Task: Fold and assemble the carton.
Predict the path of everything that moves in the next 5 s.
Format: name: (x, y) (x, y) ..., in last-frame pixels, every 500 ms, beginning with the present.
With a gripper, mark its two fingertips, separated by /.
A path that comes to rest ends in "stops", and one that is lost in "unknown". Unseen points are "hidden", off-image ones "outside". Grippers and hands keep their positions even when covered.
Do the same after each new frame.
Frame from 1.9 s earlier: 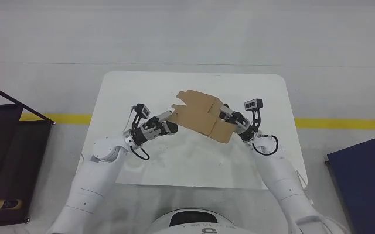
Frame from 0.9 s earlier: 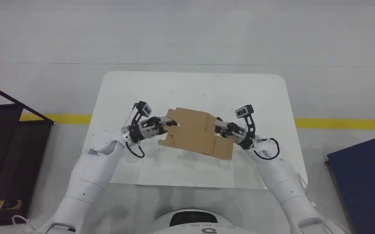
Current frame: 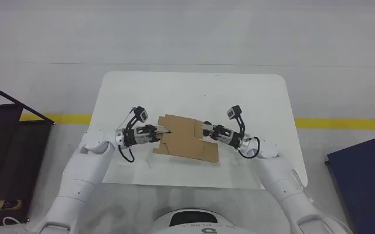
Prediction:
brown cardboard carton: (185, 138) (182, 142) (186, 147) (187, 150) (192, 139) (194, 134) (194, 131) (195, 128) (195, 126) (193, 125) (190, 129)
left gripper: (169, 130)/(172, 133) (166, 136)/(169, 137) (172, 144)/(172, 146) (168, 149)/(167, 155) (167, 146)/(168, 151) (169, 143)/(170, 148) (171, 139)/(172, 146) (173, 136)/(175, 143) (175, 134)/(177, 142) (173, 130)/(176, 138) (171, 130)/(174, 137)
right gripper: (202, 126)/(204, 126) (199, 129)/(200, 130) (199, 130)/(201, 130) (200, 132)/(202, 132) (207, 122)/(208, 124) (209, 119)/(211, 120) (210, 116)/(212, 118) (211, 114)/(213, 116) (211, 113)/(213, 115) (210, 114)/(211, 115) (207, 117)/(208, 118)

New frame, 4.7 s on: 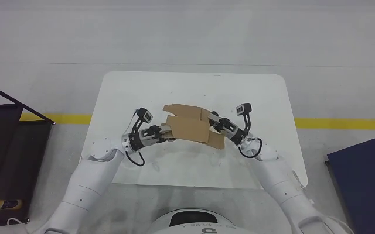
brown cardboard carton: (192, 125) (190, 131) (189, 135) (192, 135) (189, 136) (186, 137) (182, 134) (181, 125) (180, 122) stops
left gripper: (171, 128)/(176, 136) (171, 131)/(173, 137) (172, 138)/(174, 141) (174, 144)/(175, 146) (172, 144)/(173, 146) (171, 140)/(172, 141) (168, 133)/(171, 132) (163, 124)/(166, 123) (164, 121)/(167, 120) stops
right gripper: (209, 115)/(210, 116) (205, 119)/(207, 120) (204, 121)/(206, 121) (208, 119)/(210, 120) (204, 121)/(206, 121) (202, 120)/(203, 121) (199, 118)/(200, 120) (208, 108)/(203, 115) (226, 102)/(212, 109) (207, 115)/(199, 121) (205, 115)/(198, 121)

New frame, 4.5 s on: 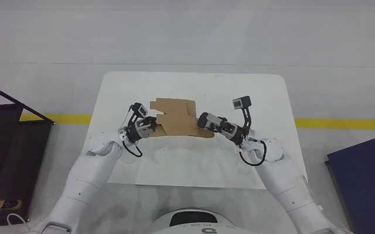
brown cardboard carton: (178, 119) (179, 119) (180, 119) (182, 119) (181, 120) (181, 121) (181, 121) (182, 119) (183, 117) (182, 122) (187, 121)
right gripper: (207, 115)/(199, 121) (205, 115)/(198, 121) (202, 116)/(198, 120) (201, 116)/(198, 121) (202, 116)/(197, 121) (202, 115)/(196, 120) (201, 114)/(195, 120) (201, 107)/(194, 115) (201, 96)/(194, 107) (191, 109)/(190, 115) (191, 115)/(194, 118)

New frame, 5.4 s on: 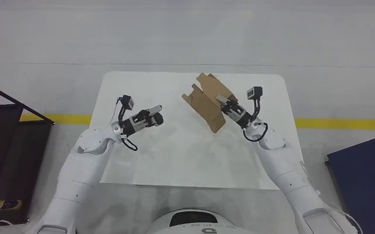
brown cardboard carton: (211, 102) (206, 105) (206, 105) (206, 105) (210, 107) (213, 109) (210, 112) (213, 113) (240, 111) (252, 111) (231, 125)
left gripper: (161, 106)/(162, 118) (192, 121)/(185, 132) (195, 114)/(187, 124) (197, 110)/(188, 119) (192, 111)/(183, 122) (186, 112)/(179, 124) (191, 114)/(184, 126) (193, 115)/(186, 128) (184, 110)/(180, 124) (185, 104)/(184, 118) (199, 110)/(196, 122)
right gripper: (217, 97)/(218, 102) (210, 101)/(212, 107) (209, 106)/(211, 112) (209, 110)/(211, 116) (212, 108)/(214, 115) (215, 106)/(217, 114) (210, 113)/(213, 121) (215, 115)/(218, 123) (253, 105)/(252, 112) (262, 103)/(261, 109) (241, 113)/(240, 119)

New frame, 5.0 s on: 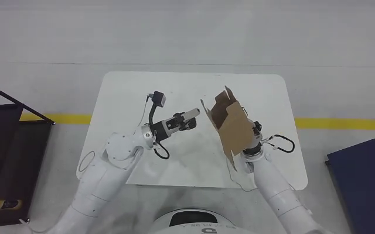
brown cardboard carton: (231, 125) (229, 130) (227, 133) (224, 131) (220, 129) (218, 130) (215, 132) (210, 140) (210, 139) (214, 132) (212, 132)
left gripper: (199, 110)/(196, 122) (207, 118)/(196, 119) (209, 122)/(192, 118) (201, 115)/(186, 114) (199, 111)/(186, 111) (203, 113)/(189, 112) (205, 116)/(191, 113) (201, 126)/(186, 118) (198, 133)/(183, 123) (185, 123)/(172, 116) (190, 118)/(175, 112)
right gripper: (241, 113)/(240, 119) (237, 120)/(236, 125) (234, 122)/(233, 127) (233, 121)/(231, 127) (231, 121)/(229, 127) (228, 121)/(227, 127) (224, 123)/(223, 128) (216, 130)/(217, 135) (217, 127)/(218, 133) (223, 123)/(223, 129) (222, 123)/(222, 129)

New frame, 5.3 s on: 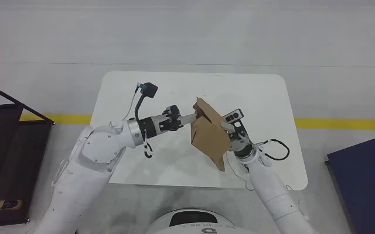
left gripper: (196, 117)/(179, 111) (196, 119)/(176, 112) (187, 120)/(167, 113) (190, 118)/(171, 112) (197, 122)/(178, 113) (203, 121)/(186, 113) (206, 123)/(191, 115) (187, 108)/(171, 103) (182, 109)/(165, 107) (194, 108)/(175, 102) (203, 113)/(183, 105)

